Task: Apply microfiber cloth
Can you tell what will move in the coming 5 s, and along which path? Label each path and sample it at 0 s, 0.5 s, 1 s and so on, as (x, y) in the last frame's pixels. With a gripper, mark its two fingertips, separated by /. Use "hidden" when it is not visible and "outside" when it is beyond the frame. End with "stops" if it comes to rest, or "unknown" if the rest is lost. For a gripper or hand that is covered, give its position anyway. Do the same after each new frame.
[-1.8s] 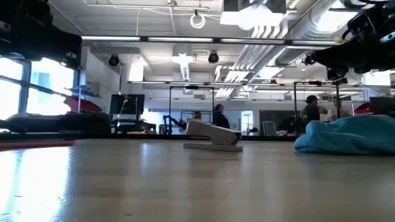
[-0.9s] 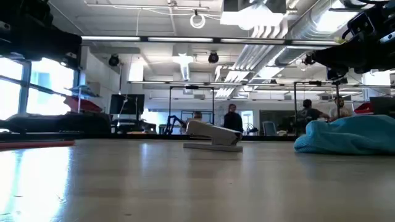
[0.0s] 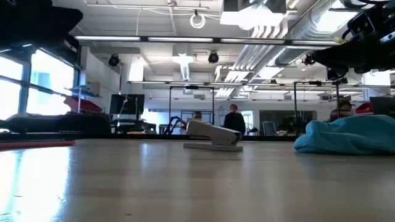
phone in pink case: (30, 144) (30, 144) (30, 144) (30, 144) (30, 144) (30, 144) (30, 144) (29, 144) (40, 145) (93, 147) (116, 148)
left gripper: (83, 14)/(79, 17) (103, 9)/(103, 19) (123, 4)/(127, 21) (140, 15)/(140, 35) (99, 83)/(90, 89) (69, 121)/(55, 117) (63, 141)/(52, 134) (50, 145)/(41, 139) (41, 141)/(34, 138) (88, 141)/(80, 139) (118, 131)/(112, 130)
right gripper: (312, 55)/(314, 59) (312, 55)/(313, 59) (312, 55)/(313, 59) (310, 52)/(312, 56) (329, 10)/(332, 15) (328, 2)/(331, 6) (327, 2)/(330, 6) stops

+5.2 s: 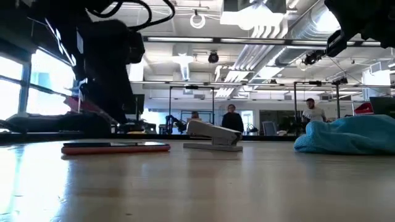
phone in pink case: (116, 148) (118, 148) (120, 147) (122, 147) (128, 147) (127, 140) (125, 142) (122, 147) (123, 147) (120, 140) (142, 148)
left gripper: (127, 124)/(120, 124) (116, 144)/(128, 138) (116, 143)/(132, 139) (115, 141)/(136, 139) (138, 145)/(124, 143) (140, 149)/(120, 138) (140, 150)/(119, 140) (141, 151)/(118, 145) (141, 151)/(118, 145) (135, 146)/(118, 137) (153, 120)/(140, 123)
right gripper: (324, 1)/(327, 6) (323, 1)/(327, 6) (321, 3)/(321, 9) (319, 5)/(316, 12) (317, 8)/(314, 15) (317, 8)/(313, 16) (318, 7)/(312, 18) (318, 6)/(310, 22) (318, 6)/(310, 22) (307, 23)/(299, 36) (294, 25)/(287, 38)

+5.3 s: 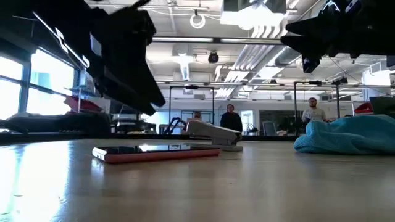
phone in pink case: (156, 153) (156, 153) (156, 153) (156, 153) (160, 149) (164, 145) (165, 145) (170, 138) (176, 131) (180, 123) (186, 78)
left gripper: (164, 105)/(153, 114) (175, 94)/(161, 109) (185, 82)/(169, 104) (176, 103)/(157, 117) (173, 132)/(154, 132) (177, 151)/(157, 141) (177, 155)/(157, 141) (175, 156)/(160, 141) (173, 150)/(163, 139) (175, 141)/(167, 133) (183, 92)/(176, 88)
right gripper: (286, 27)/(280, 39) (285, 28)/(279, 41) (284, 30)/(279, 42) (284, 32)/(278, 44) (283, 35)/(278, 47) (283, 38)/(278, 50) (283, 38)/(278, 50) (283, 38)/(278, 50) (283, 31)/(278, 43) (277, 44)/(270, 54) (249, 49)/(245, 58)

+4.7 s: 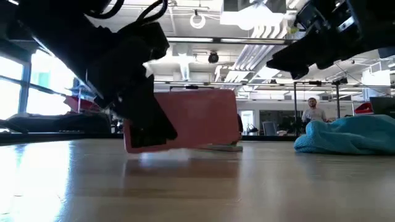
phone in pink case: (180, 120) (189, 54) (196, 16) (205, 32) (208, 60) (204, 75) (201, 75) (198, 69) (195, 64) (175, 41) (155, 35)
left gripper: (177, 137)/(169, 130) (188, 66)/(181, 64) (199, 22)/(192, 23) (208, 20)/(198, 25) (224, 18)/(211, 34) (236, 36)/(221, 46) (238, 40)/(225, 45) (233, 34)/(222, 40) (229, 29)/(220, 34) (199, 11)/(193, 16) (172, 5)/(168, 11)
right gripper: (272, 56)/(266, 64) (237, 40)/(235, 49) (224, 18)/(225, 26) (231, 34)/(233, 33) (234, 57)/(236, 54) (230, 70)/(232, 67) (230, 69)/(233, 66) (233, 67)/(237, 66) (237, 65)/(241, 66) (245, 55)/(249, 56) (290, 78)/(296, 79)

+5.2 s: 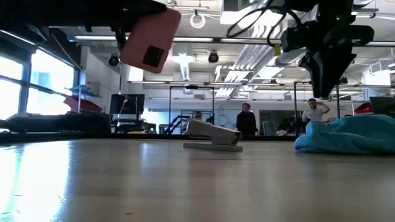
phone in pink case: (150, 40) (152, 43) (151, 62) (151, 70) (147, 68) (145, 69) (145, 71) (144, 71) (144, 71) (144, 72) (146, 75)
blue microfiber cloth: (352, 136) (352, 136) (341, 138) (323, 139) stops
spray can with white cap: hidden hidden hidden hidden hidden hidden hidden hidden hidden (393, 85) (313, 76)
left gripper: (167, 9)/(162, 15) (169, 15)/(164, 22) (171, 38)/(166, 44) (171, 46)/(166, 51) (169, 43)/(164, 49) (166, 44)/(161, 50) (163, 46)/(158, 53) (163, 47)/(158, 53) (163, 47)/(158, 53) (162, 48)/(157, 54) (162, 51)/(157, 57)
right gripper: (317, 98)/(325, 98) (347, 115)/(358, 117) (341, 136)/(345, 136) (285, 54)/(290, 55) outside outside outside outside outside outside (311, 30)/(315, 27)

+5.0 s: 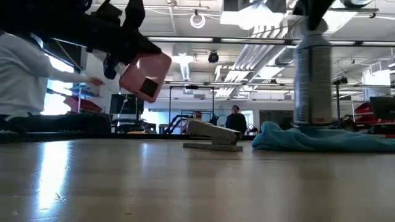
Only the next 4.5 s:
phone in pink case: (146, 75) (155, 70) (165, 61) (165, 66) (177, 71) (179, 71) (177, 72) (182, 78) (193, 76) (201, 70)
blue microfiber cloth: (323, 139) (323, 139) (325, 139) (333, 140) stops
spray can with white cap: (313, 76) (268, 88) (258, 103) (255, 100) (245, 101) stops
left gripper: (162, 51)/(157, 57) (170, 47)/(165, 52) (175, 40)/(170, 45) (172, 47)/(168, 52) (184, 52)/(179, 57) (185, 51)/(180, 56) (183, 52)/(178, 57) (185, 59)/(180, 64) (197, 57)/(192, 61) (207, 50)/(201, 54)
right gripper: (311, 30)/(315, 27) (265, 51)/(270, 47) (253, 66)/(258, 62) (250, 58)/(256, 55) (242, 61)/(249, 59) (247, 56)/(255, 55) (263, 54)/(266, 51) (255, 68)/(255, 65) (251, 66)/(250, 63) (249, 62)/(249, 59)

